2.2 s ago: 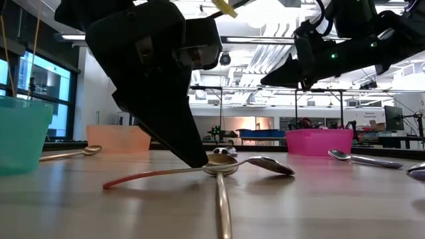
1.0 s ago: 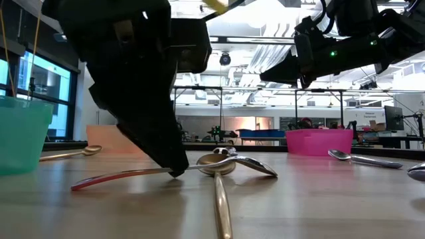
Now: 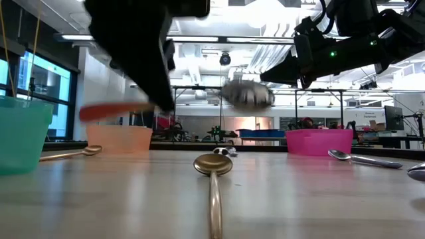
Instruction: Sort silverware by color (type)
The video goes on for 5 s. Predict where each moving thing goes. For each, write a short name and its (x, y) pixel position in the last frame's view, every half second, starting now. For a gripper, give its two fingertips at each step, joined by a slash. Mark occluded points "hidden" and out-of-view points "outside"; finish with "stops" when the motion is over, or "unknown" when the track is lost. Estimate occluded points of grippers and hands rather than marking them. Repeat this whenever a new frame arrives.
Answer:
red-handled spoon: (179, 104) (101, 41) (42, 68) hidden hidden hidden hidden hidden hidden hidden hidden
gray-handled spoon: (420, 175) (420, 175) (420, 175) (420, 175) (420, 175) (420, 175) (420, 175) (420, 175) (398, 154) (343, 102) (233, 64)
robot's left gripper: (167, 109)/(167, 109) outside outside outside outside (117, 41)/(117, 41) (183, 71)/(183, 71) (177, 93)/(177, 93) (176, 95)/(176, 95) (180, 89)/(180, 89) (186, 67)/(184, 62)
robot's right gripper: (260, 77)/(260, 77) (260, 78)/(260, 78) (260, 77)/(260, 77) (259, 77)/(259, 77) (255, 79)/(255, 79) (263, 94)/(263, 94) (341, 103)/(338, 105) outside outside (413, 132)/(410, 132) (227, 49)/(227, 49)

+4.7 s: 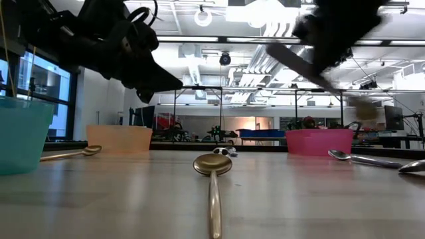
gray-handled spoon: (321, 81) (227, 58) (211, 42) (176, 65) (140, 87) (124, 118) (117, 137) hidden hidden hidden hidden
red-handled spoon: (220, 154) (220, 154) (220, 154) (220, 154) (220, 154) (220, 154) (220, 154) (220, 154) (220, 154) (220, 155) (200, 157)
robot's left gripper: (181, 86)/(181, 85) (187, 67)/(184, 59) (220, 48)/(219, 38) (218, 55)/(217, 54) (143, 96)/(144, 96) (123, 128)/(124, 128) (130, 119)/(134, 119) (147, 90)/(149, 88) (149, 84)/(150, 81) (148, 82)/(149, 79) (148, 75)/(148, 71)
robot's right gripper: (317, 77)/(317, 77) (214, 42)/(214, 42) (210, 23)/(210, 23) (210, 28)/(210, 30) (228, 25)/(229, 27) (230, 32)/(230, 32) (240, 58)/(240, 58) (269, 99)/(274, 102) (229, 130)/(238, 135) (212, 155)/(223, 157) (196, 148)/(197, 148)

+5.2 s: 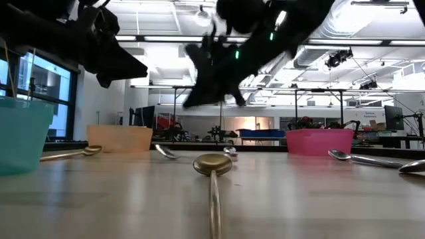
red-handled spoon: (188, 158) (181, 159) (178, 159) (179, 159) (176, 159) (171, 159) (170, 157) (168, 155) (166, 153) (166, 151) (165, 143)
robot's left gripper: (147, 73)/(146, 69) (147, 70)/(146, 65) (146, 73)/(145, 69) (140, 88)/(139, 84) (117, 142)/(121, 135) (129, 156)/(136, 145) (131, 154)/(133, 150) (138, 150)/(139, 148) (135, 149)/(135, 148) (133, 150)/(135, 146) (136, 146)/(137, 146)
robot's right gripper: (182, 107)/(183, 107) (194, 109)/(197, 112) (176, 148)/(183, 149) (172, 164)/(175, 163) (170, 163)/(171, 162) (162, 160)/(162, 160) (157, 155)/(157, 155) (155, 154)/(155, 154) (152, 150)/(152, 150) (150, 147)/(150, 147) (149, 145)/(149, 145)

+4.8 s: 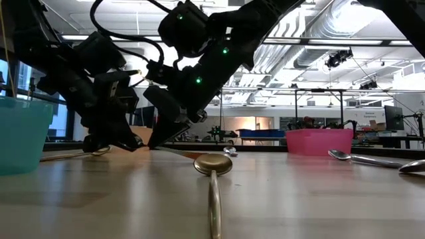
red-handled spoon: (167, 149) (154, 129) (138, 113) hidden hidden hidden hidden hidden hidden hidden hidden
gray-handled spoon: (365, 160) (365, 160) (365, 160) (365, 160) (365, 160) (365, 160) (365, 160) (365, 160) (365, 160) (365, 160) (320, 159)
robot's left gripper: (136, 147)/(136, 147) (138, 136)/(138, 136) (89, 70)/(88, 69) outside outside outside (30, 15)/(25, 13) (125, 27)/(125, 27) (160, 59)/(160, 59) (163, 68)/(163, 68) (169, 70)/(169, 69)
robot's right gripper: (150, 146)/(150, 146) (156, 109)/(159, 110) (192, 94)/(192, 94) (191, 93)/(191, 93) (177, 116)/(177, 116) (178, 105)/(178, 105) (205, 90)/(205, 90) (254, 102)/(254, 102) (338, 138)/(345, 137) (350, 165)/(358, 165) (311, 142)/(311, 142)

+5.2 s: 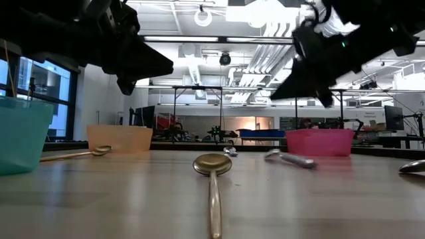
gray-handled spoon: (290, 159) (268, 159) (264, 159) (258, 158) (226, 121) (187, 76) (184, 62) (185, 57) (149, 74) (128, 104) (123, 124)
robot's left gripper: (172, 70)/(171, 66) (172, 74)/(172, 64) (172, 76)/(171, 67) (171, 77)/(171, 69) (166, 65)/(166, 58) (157, 73)/(156, 66) (191, 62)/(188, 46) (197, 53)/(196, 51) (167, 85)/(167, 84) (133, 101)/(134, 101) (131, 128)/(132, 127)
robot's right gripper: (271, 100)/(271, 100) (270, 112)/(276, 118) (246, 152)/(258, 153) (238, 161)/(239, 161) (197, 114)/(197, 114) (183, 56)/(183, 56) (177, 42)/(177, 42) (176, 38)/(176, 38) (210, 35)/(215, 39) (234, 51)/(234, 51) (248, 67)/(248, 67)

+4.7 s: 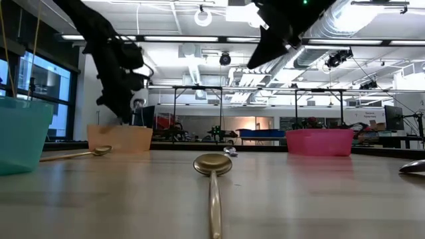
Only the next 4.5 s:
gold spoon: (75, 155) (75, 155) (75, 155) (75, 155) (75, 155) (75, 155) (95, 141) (134, 98) (165, 52) (169, 48)
robot's left gripper: (128, 121)/(129, 120) (131, 125)/(134, 124) (130, 96)/(132, 95) (104, 87)/(106, 84) (74, 141)/(80, 137) (81, 154)/(87, 154) (93, 156)/(93, 156) (160, 84)/(160, 84) (178, 32)/(178, 32) (179, 27)/(179, 25)
robot's right gripper: (248, 66)/(248, 66) (242, 75)/(242, 75) (243, 88)/(243, 88) (245, 87)/(245, 87) (245, 86)/(245, 86) (245, 86)/(245, 86) (245, 86)/(245, 86) (220, 90)/(220, 90) (165, 45)/(171, 58) (162, 43)/(163, 44)

